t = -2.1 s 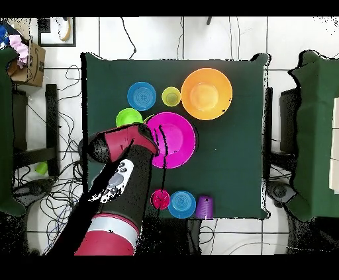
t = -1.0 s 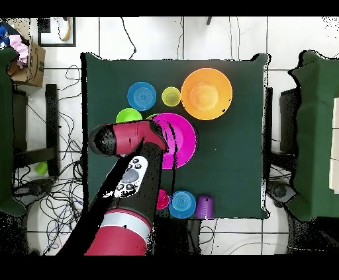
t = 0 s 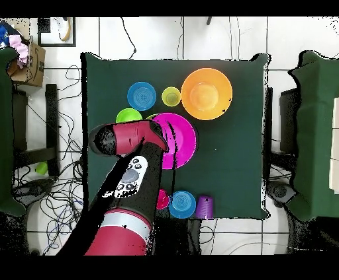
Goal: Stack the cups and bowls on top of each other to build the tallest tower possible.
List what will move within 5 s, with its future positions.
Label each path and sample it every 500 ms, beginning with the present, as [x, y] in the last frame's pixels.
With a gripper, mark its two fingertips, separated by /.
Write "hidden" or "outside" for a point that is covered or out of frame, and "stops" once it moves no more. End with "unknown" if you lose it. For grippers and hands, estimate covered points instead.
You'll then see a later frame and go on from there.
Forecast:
large magenta bowl: [168, 141] [168, 141] [169, 141] [171, 139] [172, 130] [170, 113] [168, 112] [164, 128] [160, 150] [157, 159] [156, 162]
translucent yellow cup: [171, 97] [171, 97] [171, 97] [171, 97] [171, 93] [169, 85] [168, 78] stops
gripper: [149, 136]/[149, 136] [149, 136]/[149, 136] [149, 136]/[149, 136] [149, 136]/[149, 136] [155, 128]/[155, 128] [151, 116]/[151, 116] [146, 116]/[146, 116] [144, 126]/[144, 126] [141, 147]/[141, 147] [136, 153]/[136, 153] [135, 154]/[135, 154]

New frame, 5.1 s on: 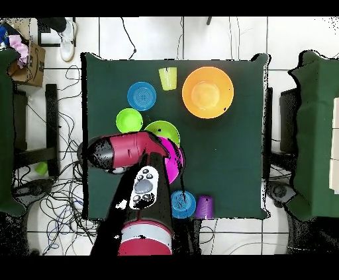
large magenta bowl: [156, 162] [163, 162] [167, 162] [170, 156] [171, 148] [171, 155] [169, 159] [167, 161] [166, 162] [166, 155] [165, 144]
gripper: [136, 153]/[136, 153] [141, 162]/[141, 162] [142, 163]/[142, 163] [147, 155]/[147, 155] [150, 151]/[150, 151] [149, 155]/[149, 155] [148, 156]/[148, 156] [147, 155]/[147, 155] [147, 154]/[147, 154] [146, 152]/[146, 152] [143, 150]/[143, 150]

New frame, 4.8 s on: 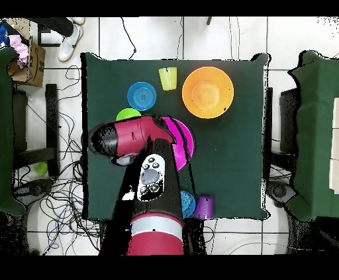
large magenta bowl: [166, 145] [165, 142] [164, 141] [164, 152] [164, 155] [164, 155] [163, 154] [162, 150] [162, 149] [164, 148] [166, 147]
gripper: [144, 151]/[144, 151] [143, 148]/[143, 148] [142, 147]/[142, 147] [144, 147]/[144, 147] [144, 147]/[144, 147] [145, 147]/[145, 147] [145, 144]/[145, 144] [144, 141]/[144, 141] [145, 137]/[145, 137] [149, 133]/[149, 133] [148, 132]/[148, 132]

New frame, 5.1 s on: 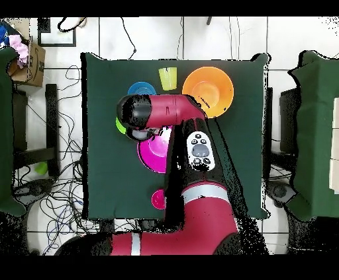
gripper: [148, 131]/[148, 131] [148, 131]/[148, 131] [151, 133]/[151, 133] [149, 134]/[149, 134] [142, 136]/[142, 136] stops

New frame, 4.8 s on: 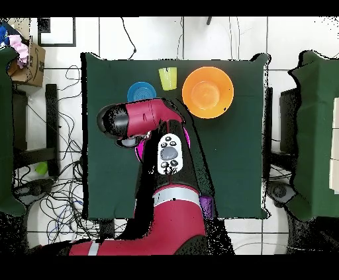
large magenta bowl: [163, 143] [162, 143] [158, 140] [157, 120] [157, 120] [160, 123] [163, 127] [164, 128] [165, 137] [166, 142] [167, 146]
gripper: [144, 135]/[144, 135] [140, 133]/[148, 134] [137, 130]/[147, 131] [136, 131]/[146, 131] [137, 133]/[147, 133] [137, 135]/[147, 135] [143, 131]/[144, 131] [144, 130]/[144, 130] [144, 137]/[144, 137] [144, 146]/[144, 146] [146, 148]/[146, 148]

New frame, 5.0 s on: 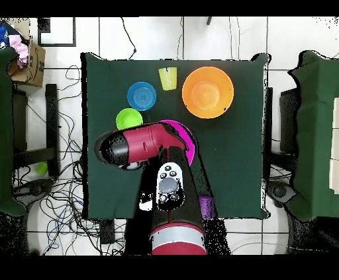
large magenta bowl: [167, 147] [171, 145] [175, 156] [181, 143] [184, 136] [177, 146] [170, 149] [169, 152] [168, 158] stops
gripper: [147, 148]/[147, 148] [149, 150]/[149, 150] [155, 150]/[155, 150] [162, 142]/[162, 142] [165, 139]/[165, 139] [156, 147]/[156, 147] [147, 151]/[147, 151] [147, 152]/[147, 152] [148, 149]/[148, 149] stops

